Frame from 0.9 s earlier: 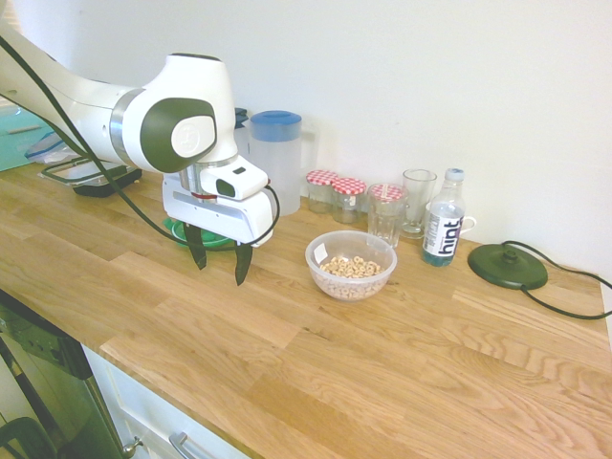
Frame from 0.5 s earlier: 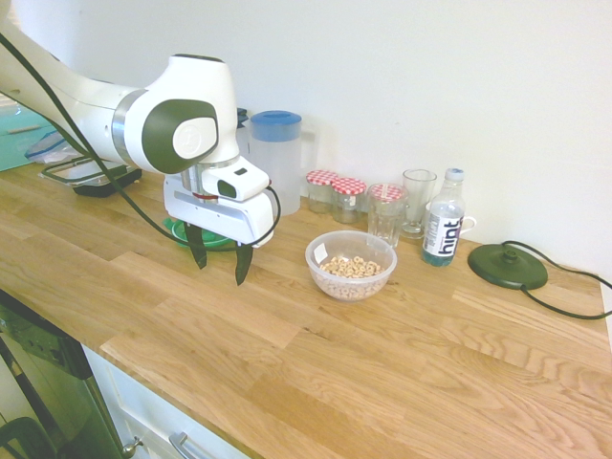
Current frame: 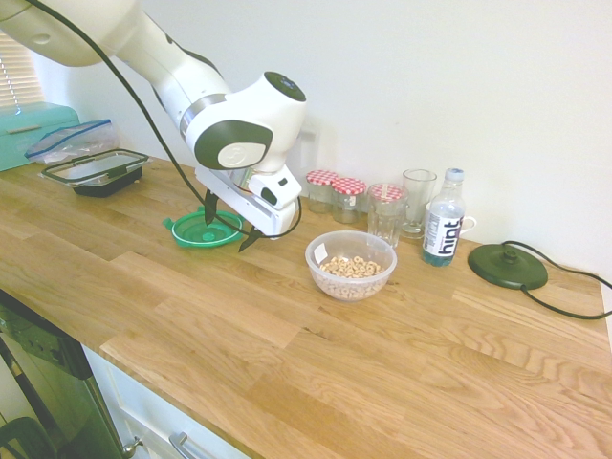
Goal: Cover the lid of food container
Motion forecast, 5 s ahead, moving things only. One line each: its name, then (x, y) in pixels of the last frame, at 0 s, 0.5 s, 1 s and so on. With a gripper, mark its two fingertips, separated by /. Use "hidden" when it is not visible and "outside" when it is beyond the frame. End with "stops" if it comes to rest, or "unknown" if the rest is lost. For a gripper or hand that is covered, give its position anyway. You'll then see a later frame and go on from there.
green plastic lid: (207, 229) (206, 228) (204, 228) (203, 227) (202, 227) (201, 226) (196, 207) (184, 166) (238, 160) (314, 168) (367, 186)
gripper: (241, 249)/(212, 225) (240, 244)/(214, 220) (225, 242)/(204, 214) (223, 242)/(203, 214) (224, 244)/(210, 223) (221, 242)/(216, 234) (217, 221)/(216, 220) (204, 164)/(203, 164) (267, 142)/(266, 142) (333, 135)/(331, 136) (379, 143)/(378, 144)

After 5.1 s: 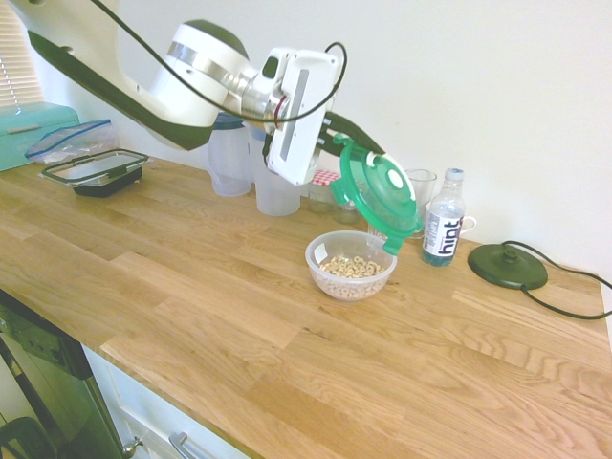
green plastic lid: (379, 192) (367, 218) (360, 223) (356, 223) (353, 228) (355, 228) (356, 235) (355, 240) (338, 240) (337, 246) (336, 248)
clear plastic bowl of cereal: (351, 265) (351, 265) (351, 265) (351, 265) (351, 265) (351, 265) (350, 265) (346, 266) (337, 261) stops
gripper: (377, 148)/(376, 150) (358, 182)/(358, 183) (344, 185)/(344, 186) (345, 186)/(345, 187) (342, 192)/(341, 194) (343, 191)/(343, 192) (345, 200)/(345, 201) (345, 205)/(345, 206) (342, 206)/(340, 215) (324, 204)/(310, 229) (295, 189)/(267, 207)

